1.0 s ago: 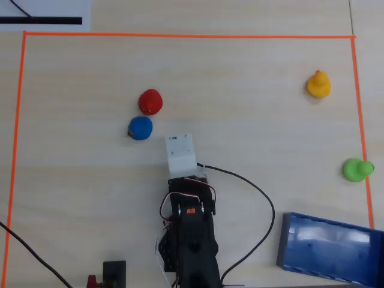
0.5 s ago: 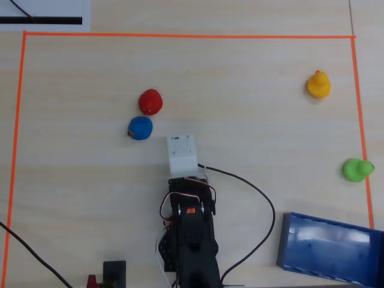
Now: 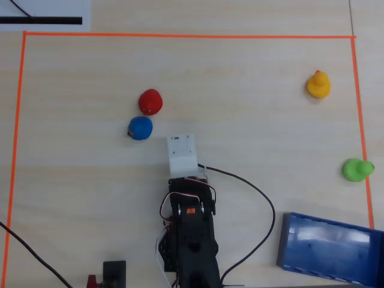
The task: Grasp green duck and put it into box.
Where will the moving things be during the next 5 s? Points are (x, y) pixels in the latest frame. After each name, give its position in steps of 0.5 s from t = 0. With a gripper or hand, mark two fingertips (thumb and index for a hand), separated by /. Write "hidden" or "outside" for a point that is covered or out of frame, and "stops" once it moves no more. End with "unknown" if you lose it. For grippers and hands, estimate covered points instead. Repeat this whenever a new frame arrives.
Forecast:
human hand: outside outside outside outside outside outside outside (14, 220)/(7, 205) (13, 234)/(8, 221) (14, 227)/(8, 213) (16, 227)/(10, 214)
gripper: (187, 181)/(187, 181) (187, 181)/(187, 181) (187, 181)/(187, 181) (188, 181)/(188, 181) (231, 121)/(226, 119) (367, 105)/(358, 92) outside/(383, 126) (379, 161)/(369, 140) (374, 183)/(362, 160) (365, 180)/(353, 157) (359, 180)/(350, 164)

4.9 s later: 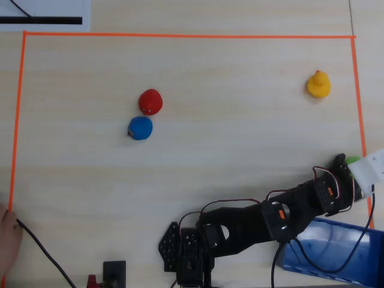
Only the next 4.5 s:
green rubber duck: (356, 168) (356, 170) (374, 178) hidden hidden hidden (337, 263) stops
human hand: (19, 226)/(12, 212) (5, 233)/(3, 220) outside outside outside outside outside outside outside outside
gripper: (358, 181)/(347, 160) (357, 176)/(355, 173) outside/(383, 172) (361, 250)/(361, 246) (336, 255)/(335, 251) (331, 261)/(330, 256) (335, 259)/(328, 236) (271, 134)/(270, 134) (193, 171)/(193, 171) (188, 178)/(188, 178)

